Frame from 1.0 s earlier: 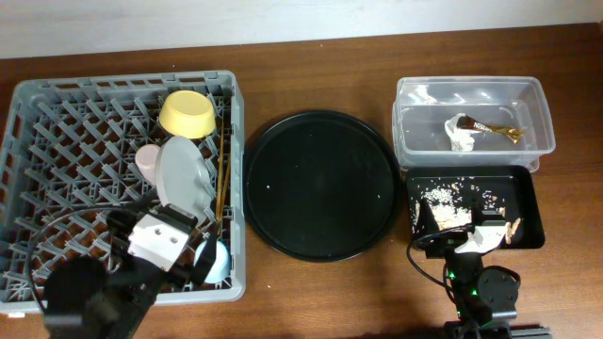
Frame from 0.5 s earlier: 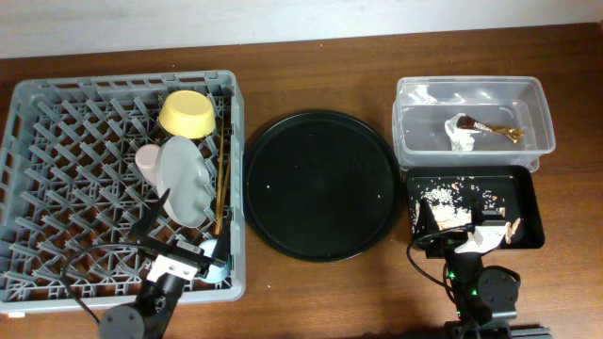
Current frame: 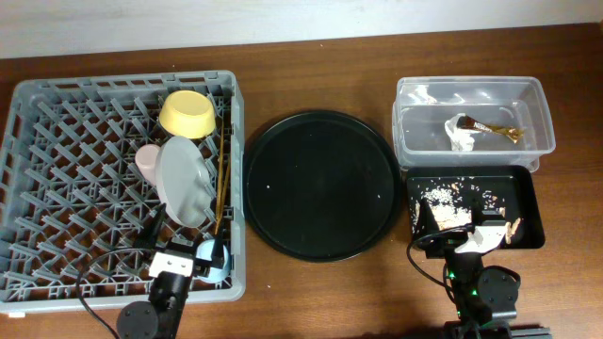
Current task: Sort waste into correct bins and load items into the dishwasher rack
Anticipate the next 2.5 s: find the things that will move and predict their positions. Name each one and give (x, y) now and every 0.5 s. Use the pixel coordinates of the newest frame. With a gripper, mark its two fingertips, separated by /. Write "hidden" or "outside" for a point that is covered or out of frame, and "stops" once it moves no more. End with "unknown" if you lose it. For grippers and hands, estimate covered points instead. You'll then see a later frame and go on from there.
robot's left gripper: (165, 206)/(218, 217) (148, 219)/(201, 219) (126, 230)/(176, 215) stops

